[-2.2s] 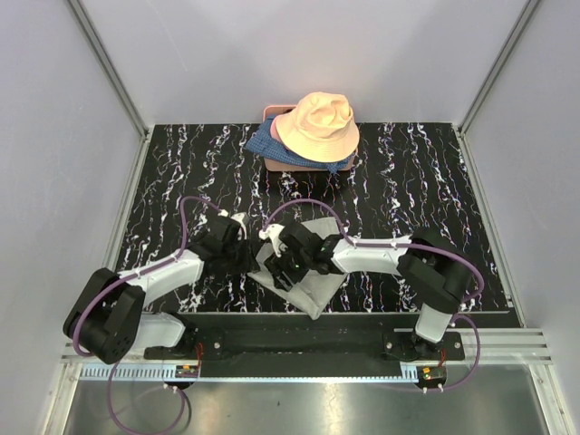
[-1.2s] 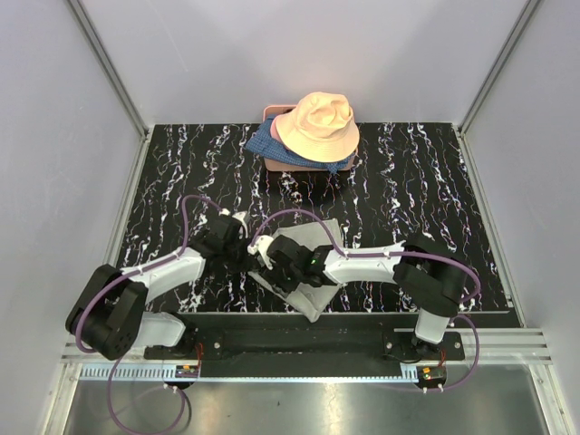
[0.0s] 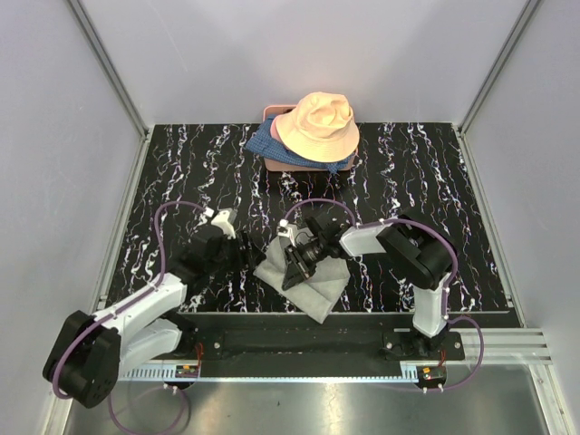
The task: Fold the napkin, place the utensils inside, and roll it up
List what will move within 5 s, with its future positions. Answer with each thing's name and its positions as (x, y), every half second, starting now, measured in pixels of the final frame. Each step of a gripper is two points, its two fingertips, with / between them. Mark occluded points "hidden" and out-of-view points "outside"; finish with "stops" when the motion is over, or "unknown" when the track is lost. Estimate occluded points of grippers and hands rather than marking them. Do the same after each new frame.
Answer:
robot's left gripper: (246, 256)/(265, 255) (258, 260)/(270, 259) (268, 262)/(268, 262) (268, 263)/(268, 263) (267, 263)/(267, 263) (266, 263)/(266, 263) (257, 261)/(265, 259) (238, 252)/(253, 250) (250, 257)/(263, 256) (261, 264)/(269, 262) (266, 267)/(266, 267)
robot's right gripper: (284, 288)/(285, 287) (285, 288)/(286, 287) (285, 285)/(287, 283) (275, 272)/(287, 258) (275, 297)/(287, 278) (277, 297)/(288, 280) (279, 287)/(282, 283) (281, 289)/(282, 287) (284, 288)/(285, 287) (285, 288)/(286, 287) (284, 285)/(290, 281)

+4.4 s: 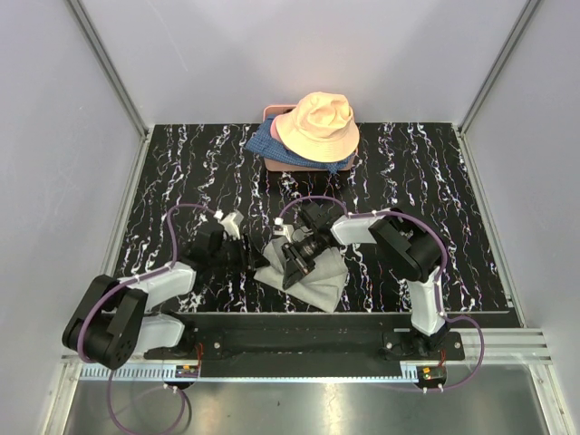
robot's left gripper: (260, 263)/(269, 262) (267, 266)/(267, 266) (266, 265)/(266, 265) (266, 259)/(266, 259) (264, 257)/(264, 257) (263, 258)/(263, 258) (263, 258)/(263, 258) (263, 257)/(263, 257) (263, 257)/(263, 257) (254, 255)/(263, 252) (243, 263)/(258, 259)
robot's right gripper: (285, 288)/(286, 287) (284, 286)/(289, 283) (299, 280)/(313, 267) (301, 293)/(319, 279) (303, 300)/(321, 289) (310, 302)/(320, 297) (304, 305)/(322, 296) (281, 285)/(299, 270) (281, 291)/(293, 279) (282, 289)/(285, 286) (283, 292)/(286, 291)

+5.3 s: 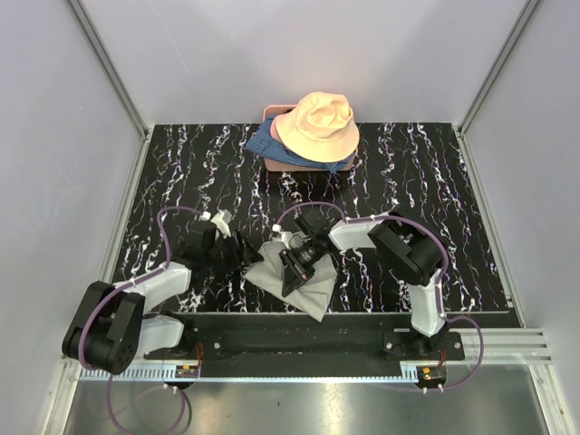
robot's left gripper: (248, 262)/(263, 258) (259, 265)/(259, 265) (259, 265)/(259, 265) (260, 264)/(260, 264) (261, 263)/(261, 263) (261, 262)/(261, 262) (254, 258)/(263, 255) (240, 262)/(254, 258) (246, 260)/(258, 257) (252, 261)/(257, 260) (254, 263)/(254, 263)
robot's right gripper: (284, 295)/(286, 294) (286, 292)/(287, 292) (282, 278)/(291, 274) (274, 290)/(286, 271) (274, 295)/(285, 274) (282, 287)/(288, 276) (279, 288)/(281, 284) (281, 285)/(283, 283) (280, 283)/(281, 282) (280, 281)/(281, 281) (277, 271)/(284, 269)

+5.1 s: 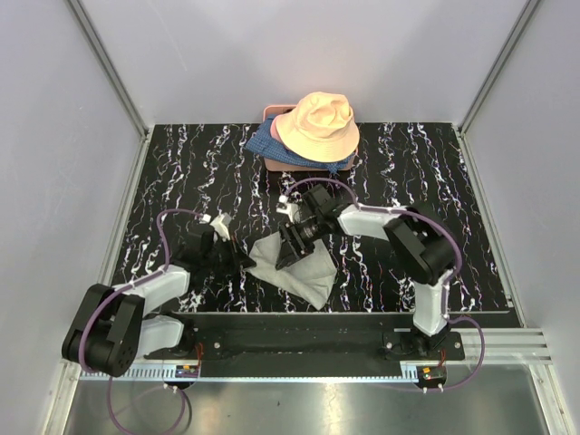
robot's left gripper: (254, 263)/(254, 263) (254, 262)/(254, 262) (254, 261)/(254, 261) (254, 261)/(254, 261) (254, 260)/(254, 260) (256, 256)/(256, 256) (257, 254)/(257, 254) (257, 254)/(257, 254) (257, 253)/(257, 253) (255, 253)/(259, 251) (245, 255)/(259, 251)
robot's right gripper: (277, 268)/(285, 265) (296, 280)/(309, 271) (300, 303)/(316, 292) (305, 305)/(315, 300) (300, 311)/(303, 310) (303, 308)/(306, 307) (296, 296)/(308, 294) (267, 275)/(282, 262) (272, 282)/(284, 269) (276, 281)/(280, 278) (279, 289)/(281, 287)

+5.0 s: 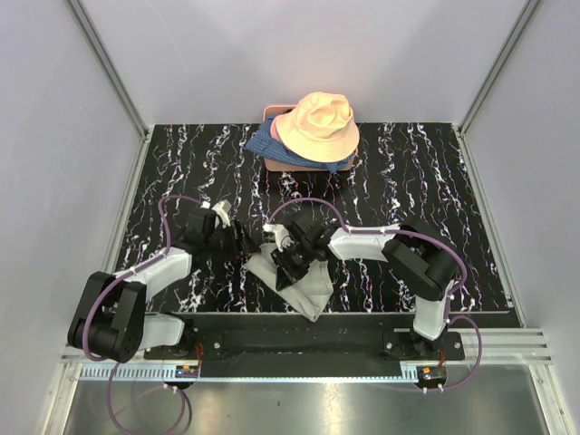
robot's left gripper: (245, 254)/(260, 249) (253, 261)/(262, 257) (260, 262)/(260, 262) (259, 262)/(259, 262) (259, 262)/(259, 262) (258, 263)/(259, 262) (247, 257)/(256, 253) (245, 258)/(254, 256) (245, 265)/(253, 263) (251, 271)/(254, 270) (253, 276)/(253, 276)
robot's right gripper: (279, 288)/(281, 286) (281, 291)/(282, 289) (280, 288)/(288, 282) (276, 280)/(290, 263) (272, 297)/(286, 276) (278, 289)/(281, 283) (279, 289)/(283, 285) (279, 295)/(281, 293) (277, 296)/(280, 294) (277, 296)/(281, 293) (273, 293)/(283, 288)

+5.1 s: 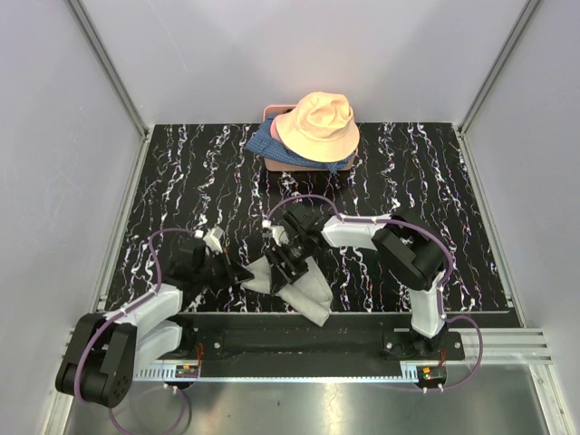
grey cloth napkin: (293, 285) (293, 285) (293, 285) (291, 285) (285, 286) (285, 284) (286, 281) (288, 277) (289, 273) stops
robot's left gripper: (253, 275)/(253, 275) (252, 275)/(252, 275) (252, 273)/(252, 273) (252, 271)/(252, 271) (243, 257)/(252, 254) (237, 260)/(251, 256) (243, 263)/(251, 260) (250, 263)/(250, 263) (252, 259)/(252, 259) stops
robot's right gripper: (273, 293)/(284, 287) (277, 277)/(290, 269) (271, 292)/(283, 277) (278, 293)/(283, 288) (274, 294)/(277, 291) (276, 291)/(278, 290) (277, 289)/(279, 289) (275, 285)/(281, 286) (283, 270)/(293, 264) (302, 310)/(315, 304) (286, 296)/(300, 284)

